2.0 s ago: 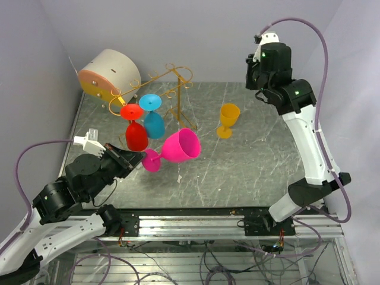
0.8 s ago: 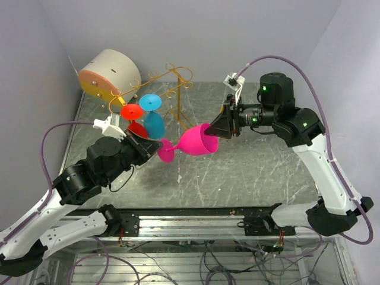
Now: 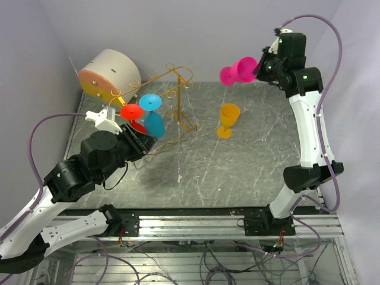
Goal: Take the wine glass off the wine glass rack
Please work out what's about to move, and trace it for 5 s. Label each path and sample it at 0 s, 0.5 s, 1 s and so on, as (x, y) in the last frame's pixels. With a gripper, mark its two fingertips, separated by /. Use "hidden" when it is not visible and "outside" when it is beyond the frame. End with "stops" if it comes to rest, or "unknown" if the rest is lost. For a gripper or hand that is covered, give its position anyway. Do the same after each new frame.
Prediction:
pink plastic wine glass: (240, 71) (255, 104) (252, 114) (250, 119) stops
robot's left gripper: (152, 140)/(156, 138) (133, 135)/(138, 134) (116, 138)/(121, 137) (101, 144)/(106, 142) (99, 148)/(103, 147) stops
robot's right gripper: (254, 72)/(255, 72) (268, 104)/(269, 104) (266, 112)/(266, 112) (256, 115)/(262, 116) (227, 92)/(236, 93) (175, 106)/(181, 108) (163, 101)/(168, 104) (158, 103)/(162, 106) (157, 105)/(161, 108) (156, 102)/(159, 104) (156, 101)/(156, 101)

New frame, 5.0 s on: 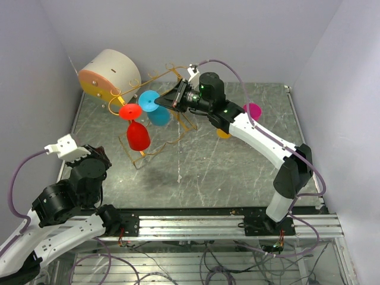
blue plastic wine glass: (154, 109) (154, 110) (156, 114) (159, 120) (198, 117) (221, 117) (226, 111) (224, 112) (218, 123) (213, 127) (199, 126)
robot's left gripper: (97, 149)/(101, 147) (98, 149)/(102, 147) (98, 149)/(102, 147) (98, 149)/(102, 147) (121, 145)/(134, 142) (166, 133)/(176, 128) (191, 144)/(199, 136) (187, 142)/(192, 132) (188, 144)/(193, 134) (195, 142)/(195, 142) (182, 141)/(182, 141)
robot's right gripper: (156, 101)/(156, 101) (157, 101)/(158, 101) (158, 106)/(159, 106) (162, 111)/(162, 111) (196, 121)/(196, 121) (217, 131)/(218, 131) (214, 131)/(215, 131) (209, 138)/(209, 138) (201, 152)/(201, 151) (197, 152)/(198, 151) (208, 155)/(215, 149)

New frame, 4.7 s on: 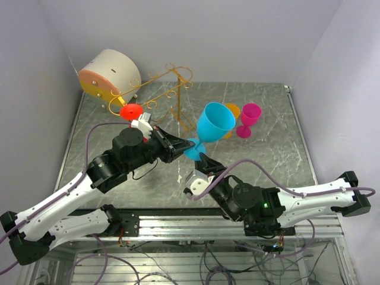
blue plastic wine glass: (211, 128) (191, 124) (169, 127) (165, 129) (174, 135) (174, 145) (179, 141) (194, 113) (261, 75) (274, 102) (270, 119)
robot's left gripper: (192, 143)/(192, 143) (172, 139)/(172, 139) (146, 141)/(146, 141) (143, 137)/(143, 137) (148, 138)/(148, 138) (146, 143)/(146, 143) (152, 142)/(152, 142) (148, 141)/(154, 141) (132, 141)/(137, 141) (119, 149)/(125, 148) (113, 150)/(118, 149)
robot's right gripper: (196, 156)/(200, 152) (215, 155)/(223, 149) (219, 132)/(231, 126) (197, 127)/(200, 124) (199, 140)/(205, 133) (201, 135)/(207, 127) (195, 136)/(200, 131) (211, 104)/(211, 104) (276, 73)/(277, 74) (286, 109)/(287, 109) (282, 121)/(283, 122)

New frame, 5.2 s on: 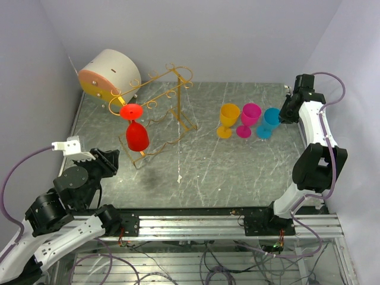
robot's left gripper: (112, 151)/(117, 150) (106, 153)/(112, 151) (102, 155)/(107, 153) (102, 155)/(108, 153) (102, 155)/(108, 153) stops
robot's right gripper: (281, 121)/(282, 122) (280, 112)/(284, 114) (217, 102)/(223, 102) (162, 114)/(168, 112) (150, 109)/(155, 111) (143, 110)/(147, 113) (142, 115)/(144, 118) (140, 116)/(142, 119) (138, 114)/(141, 117) (138, 112)/(140, 114) (138, 111)/(140, 113)

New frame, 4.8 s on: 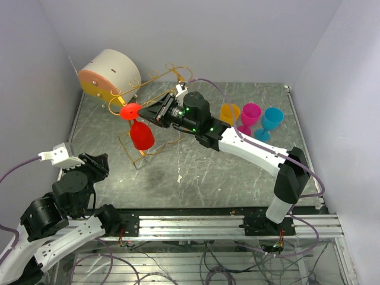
red plastic wine glass: (138, 128) (138, 125) (134, 122) (137, 126) (149, 129) (180, 129) (231, 115) (232, 107) (227, 113) (223, 119) (207, 126)
robot's left gripper: (99, 156)/(105, 154) (99, 156)/(105, 154) (99, 157)/(104, 154) (99, 157)/(104, 154) (99, 157)/(104, 154) (109, 149)/(119, 146) (171, 134)/(183, 128) (191, 137)/(200, 127) (192, 135)/(198, 123) (194, 133)/(194, 133) (185, 138)/(185, 138)
robot's right gripper: (139, 112)/(140, 113) (138, 110)/(139, 111) (138, 111)/(138, 111) (142, 114)/(142, 115) (146, 115)/(146, 116) (179, 123)/(179, 123) (216, 130)/(217, 130) (218, 127)/(219, 127) (204, 138)/(205, 137) (199, 146)/(200, 146) (201, 154)/(206, 148)

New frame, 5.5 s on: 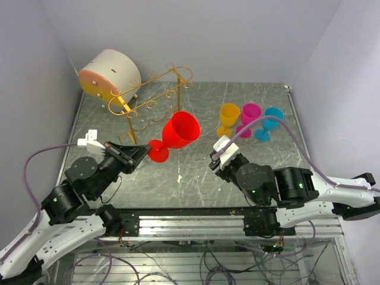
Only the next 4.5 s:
red plastic wine glass: (176, 134) (157, 146) (161, 148) (168, 147) (208, 121) (258, 88) (289, 93) (290, 124) stops
robot's left gripper: (150, 145)/(150, 145) (127, 155)/(127, 155) (132, 154)/(132, 154) (138, 152)/(138, 152) (143, 151)/(146, 149) (138, 150)/(143, 149) (128, 154)/(133, 153) (125, 156)/(129, 155) (122, 156)/(127, 155) (120, 157)/(125, 155)
robot's right gripper: (212, 154)/(219, 148) (221, 116)/(222, 115) (196, 121)/(203, 114) (185, 137)/(190, 130) (195, 130)/(196, 130) (265, 89)/(266, 89) (308, 100)/(308, 101) (301, 129)/(301, 130) (297, 124)/(308, 131) (287, 110)/(304, 123)

